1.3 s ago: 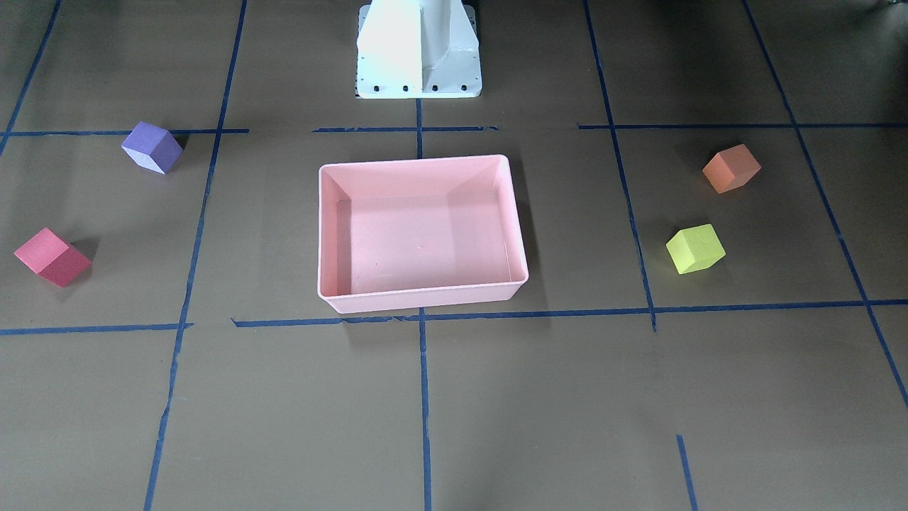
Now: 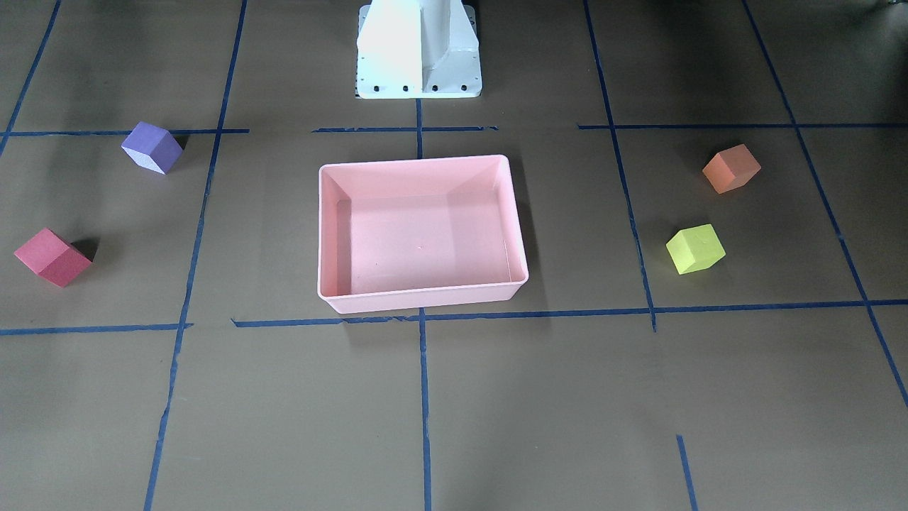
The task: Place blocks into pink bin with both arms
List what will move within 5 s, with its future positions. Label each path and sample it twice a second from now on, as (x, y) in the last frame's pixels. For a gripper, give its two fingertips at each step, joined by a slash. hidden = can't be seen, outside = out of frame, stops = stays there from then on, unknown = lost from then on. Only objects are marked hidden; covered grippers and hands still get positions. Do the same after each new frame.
red block: (52, 257) (52, 257) (52, 257) (52, 257) (107, 249) (162, 241) (217, 233) (271, 236) (326, 239) (380, 243) (380, 243)
robot's left gripper: outside outside outside outside outside outside outside outside outside outside outside/(860, 205)
robot's right gripper: (20, 207)/outside (57, 224)/(4, 258) (66, 236)/(16, 268) (82, 236)/(35, 269) (89, 243)/(50, 271) (111, 247)/(76, 267) (231, 227)/(193, 238) (354, 202)/(318, 204) (382, 193)/(329, 192) (354, 193)/(297, 195) (225, 228)/(160, 244)

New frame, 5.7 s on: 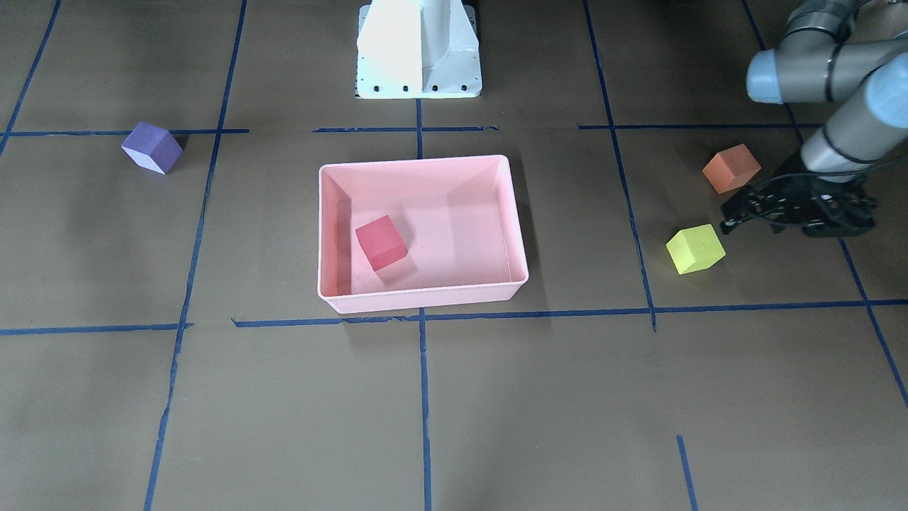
yellow block: (695, 248) (695, 248) (695, 248) (695, 248) (677, 255) (640, 255) (563, 240) (531, 237) (483, 234) (436, 230) (436, 230)
robot's left gripper: (774, 231)/(727, 232) (727, 232)/(681, 237) (719, 238)/(674, 244) (717, 244)/(676, 250) (702, 251)/(673, 254) (656, 260)/(623, 261) (561, 234)/(525, 237) (482, 212)/(448, 216) (489, 211)/(436, 215) stops
robot's right gripper: outside outside outside outside outside outside outside outside (7, 143)/outside (84, 149)/(31, 152) (158, 154)/(112, 147)

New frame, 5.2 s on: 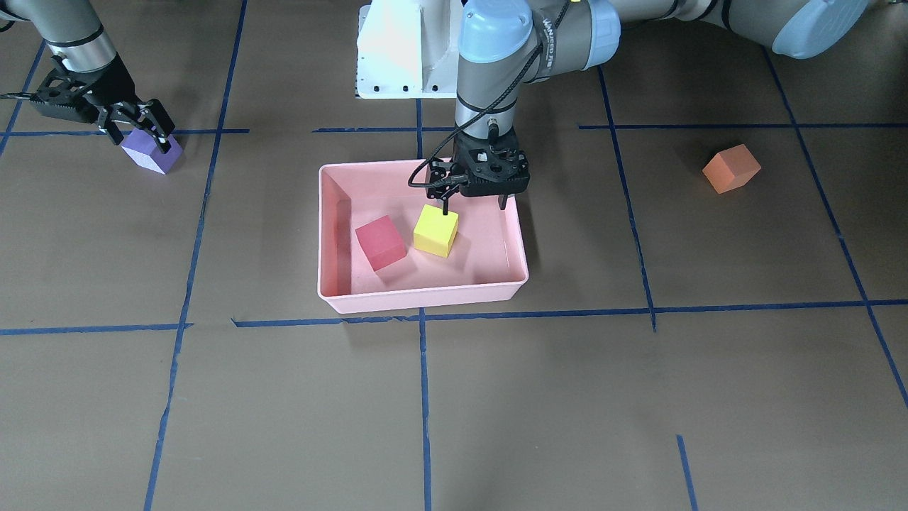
purple block: (152, 148) (152, 148) (153, 147) (157, 146) (160, 144) (206, 143) (273, 141) (326, 150) (352, 178) (377, 206) (377, 206)
robot's left gripper: (497, 212)/(444, 217) (497, 212)/(445, 217) (498, 212)/(446, 217) (502, 213)/(449, 218) (502, 213)/(449, 218) (518, 214)/(464, 215) (600, 231)/(545, 222) (644, 238)/(588, 225) (673, 242)/(617, 229) (710, 241)/(654, 227) (793, 219)/(736, 210)
robot's right gripper: (165, 150)/(120, 142) (164, 143)/(120, 134) (170, 142)/(128, 134) (172, 147)/(131, 139) (179, 146)/(149, 141) (224, 148)/(192, 146) (310, 144)/(276, 144) (357, 143)/(321, 144) (396, 173)/(359, 176) (424, 178)/(370, 183) (386, 184)/(328, 191)

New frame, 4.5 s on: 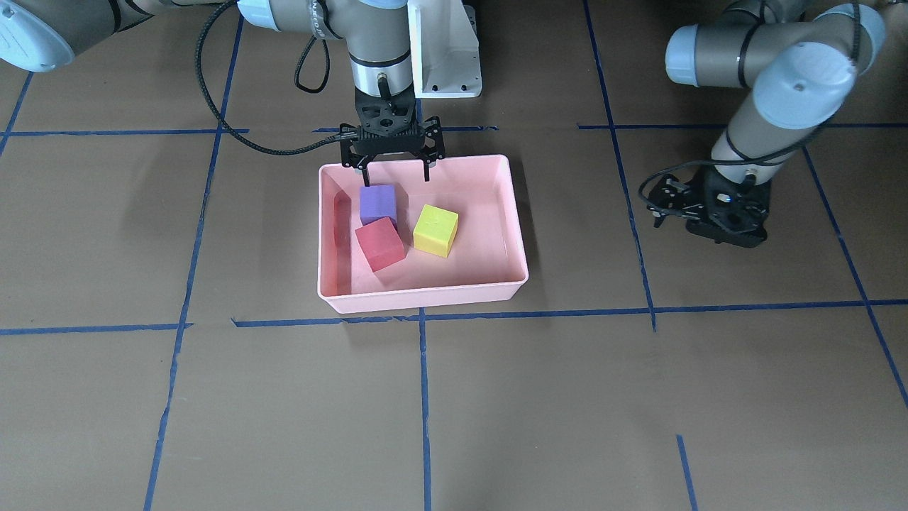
orange block: hidden hidden (731, 168) (731, 168) (731, 168) (731, 168) (731, 168) (698, 171) (643, 190) (542, 191) (496, 208)
robot's left gripper: (710, 241)/(654, 227) (793, 219)/(736, 210) (814, 179)/(766, 186) (777, 163)/(738, 174) (756, 160)/(717, 171) (749, 169)/(713, 179) (733, 172)/(708, 178) (703, 178)/(676, 180) (638, 201)/(607, 204) (536, 191)/(501, 197) (513, 196)/(462, 205)
robot's right gripper: (424, 178)/(370, 183) (386, 184)/(328, 191) (271, 193)/(206, 210) (138, 204)/(65, 231) (84, 199)/(9, 228) (77, 198)/(3, 226) (75, 196)/(0, 224) (27, 183)/outside outside outside outside

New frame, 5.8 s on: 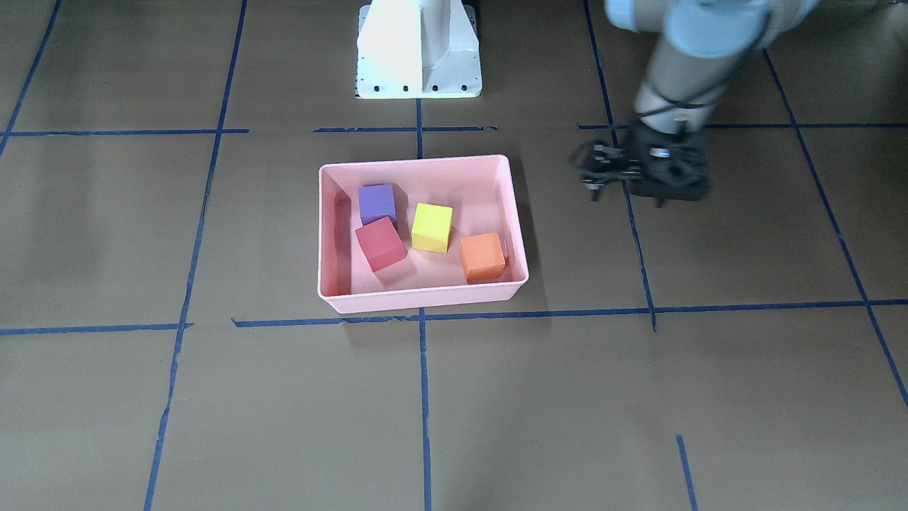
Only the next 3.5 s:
robot's left gripper: (664, 207)/(605, 202) (885, 201)/(819, 191) outside outside stops

